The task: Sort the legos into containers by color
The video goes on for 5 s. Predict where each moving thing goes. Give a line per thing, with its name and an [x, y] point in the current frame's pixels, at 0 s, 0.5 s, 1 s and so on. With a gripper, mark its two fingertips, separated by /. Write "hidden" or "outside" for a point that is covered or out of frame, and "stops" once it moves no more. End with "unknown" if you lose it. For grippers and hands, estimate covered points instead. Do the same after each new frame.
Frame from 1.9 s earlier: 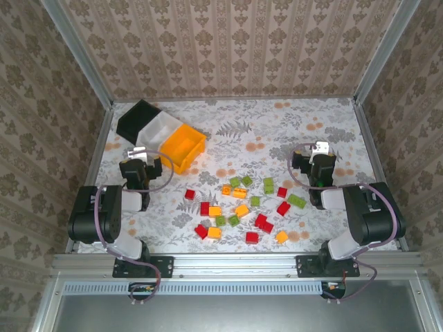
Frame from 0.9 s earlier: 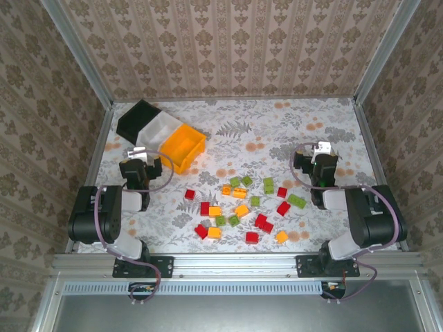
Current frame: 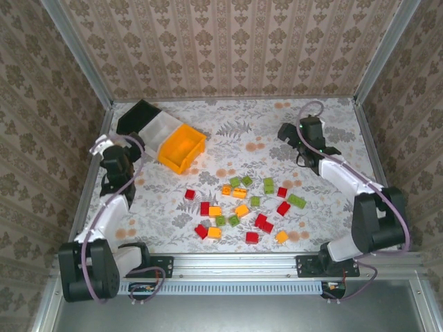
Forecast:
black bin: [138, 122] [138, 122] [138, 122] [152, 137] [178, 149] [185, 149] [200, 150] [201, 154] stops
white bin: [160, 134] [160, 134] [160, 134] [179, 142] [208, 148] [215, 147] [232, 149] [232, 153] stops
orange bin: [182, 148] [182, 148] [182, 148] [209, 147] [239, 147] [247, 146] [263, 148] stops
robot's left gripper: [113, 152]/[131, 136] [153, 130]/[172, 129] [164, 140]/[180, 141] [196, 144]/[208, 144] [206, 140]/[222, 138] [190, 148]/[209, 146] [186, 155]/[205, 153] [185, 157]/[206, 156] [182, 159]/[203, 158] [182, 163]/[203, 161] [182, 164]/[203, 162]
robot's right gripper: [285, 130]/[306, 141] [272, 140]/[293, 150] [270, 142]/[291, 150] [249, 144]/[270, 151] [243, 144]/[257, 148] [260, 154]/[262, 155] [277, 157]/[279, 157] [274, 158]/[284, 159] [280, 180]/[297, 184] [278, 205]/[295, 212] [284, 210]/[291, 212]

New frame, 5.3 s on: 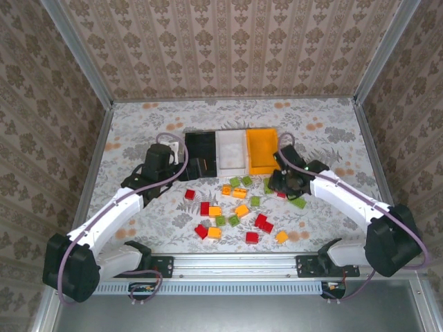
small red lego brick: [190, 194] [190, 194] hidden hidden hidden hidden [265, 152] [266, 156] [268, 161] stops
robot's left gripper: [181, 166]/[202, 164] [174, 174]/[196, 171] [173, 183]/[196, 182] [179, 195]/[195, 196] [183, 194]/[190, 194] [223, 160]/[230, 162] [262, 141]/[269, 143] [255, 136]/[277, 142] [218, 162]/[240, 169] [201, 172]/[224, 176] [198, 172]/[221, 175]
robot's right gripper: [273, 186]/[280, 188] [259, 147]/[267, 149] [257, 143]/[272, 147] [261, 150]/[276, 154] [263, 149]/[278, 154] [280, 160]/[295, 166] [287, 171]/[302, 178] [284, 175]/[299, 181] [276, 216]/[292, 218] [275, 236]/[291, 234] [279, 239]/[289, 237]

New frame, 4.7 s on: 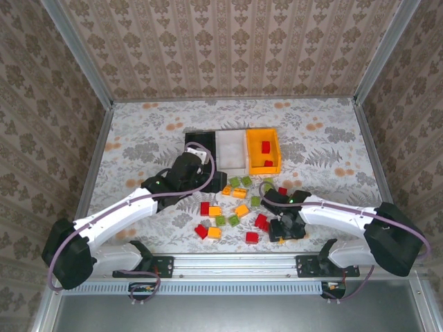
orange lego brick: [282, 237] [283, 237] hidden hidden [238, 158] stops
small orange lego brick: [226, 190] [226, 190] [226, 190] [226, 190] [226, 190] [226, 190] hidden hidden hidden hidden [230, 154]
robot's left gripper: [199, 172]/[223, 176] [197, 171]/[221, 174] [190, 173]/[213, 176] [178, 181]/[202, 181] [188, 184]/[210, 187] [209, 190]/[227, 197] [216, 188]/[232, 194] [220, 188]/[230, 192] [222, 190]/[228, 193] [230, 153]/[236, 155] [228, 145]/[242, 149]
robot's right gripper: [276, 238]/[290, 237] [278, 237]/[285, 236] [249, 187]/[256, 187] [226, 150]/[234, 151] [229, 147]/[244, 149] [251, 162]/[267, 164] [260, 157]/[275, 161] [263, 157]/[278, 161] [265, 157]/[280, 162] [271, 163]/[286, 168] [271, 168]/[286, 173]

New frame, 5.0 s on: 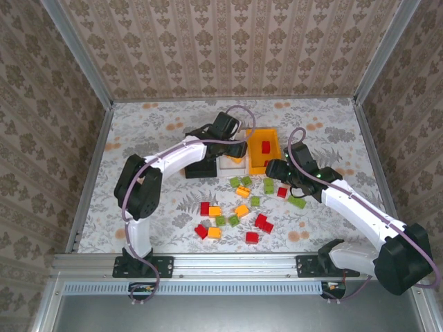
small green lego brick: [234, 221] hidden hidden hidden hidden hidden [197, 161] hidden [196, 161] stops
robot's left gripper: [228, 145]/[242, 149] [234, 169]/[250, 179] [234, 209]/[244, 222] [230, 214]/[239, 226] [234, 220]/[238, 226] [214, 173]/[220, 177] [196, 152]/[207, 154] [200, 137]/[224, 142] [192, 165]/[216, 170] [180, 166]/[205, 168] [171, 174]/[196, 175]
robot's right gripper: [271, 168]/[286, 173] [272, 172]/[288, 177] [273, 173]/[289, 178] [276, 171]/[292, 176] [279, 170]/[295, 175] [280, 169]/[295, 175] [280, 172]/[296, 178] [279, 176]/[294, 181] [262, 182]/[276, 183] [264, 186]/[271, 186] [236, 170]/[243, 169]

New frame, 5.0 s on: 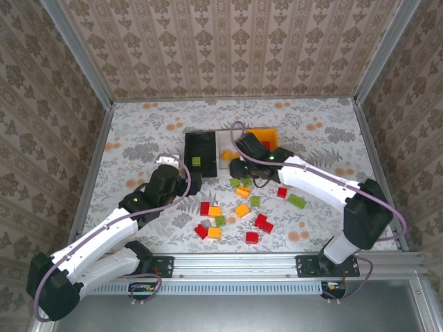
long green lego brick: [296, 201] hidden [296, 201] [296, 201] [296, 201] [296, 202] [291, 207] [284, 214] [285, 214] [288, 213] [287, 207]
small red lego brick: [282, 192] [282, 192] [282, 192] [282, 192] [282, 192] [281, 193] [276, 197] [271, 201] stops
robot's left gripper: [171, 174]/[196, 175] [161, 186]/[186, 185] [162, 188]/[187, 187] [169, 184]/[193, 183] [174, 184]/[197, 182] [174, 185]/[197, 184] [173, 187]/[196, 185] stops
robot's right gripper: [235, 169]/[241, 168] [193, 156]/[200, 154] [194, 152]/[209, 149] [242, 170]/[259, 169] [286, 193]/[304, 198] [287, 187]/[304, 194] [274, 197]/[290, 204] [275, 208]/[291, 210] [280, 211]/[297, 210] [282, 209]/[293, 210] [284, 203]/[291, 203]

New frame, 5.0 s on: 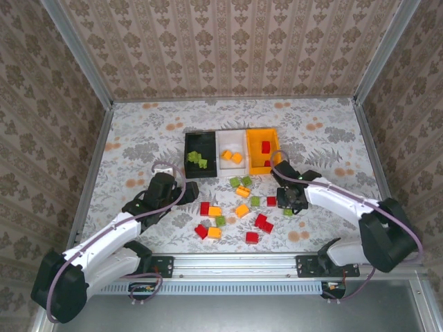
long green lego brick: [287, 207] [230, 167] hidden [208, 151] stops
orange lego brick: [242, 211] [242, 211] [242, 211] [242, 211] [242, 211] [242, 211] hidden hidden hidden [227, 163] [226, 158]
robot's right gripper: [284, 203]/[291, 204] [226, 162]/[233, 161] [192, 145]/[200, 144] [192, 145]/[208, 142] [231, 174]/[248, 171] [235, 193]/[250, 188] [231, 211]/[244, 204] [235, 207]/[243, 203] [221, 150]/[230, 149] [217, 143]/[233, 141] [241, 175]/[259, 172]

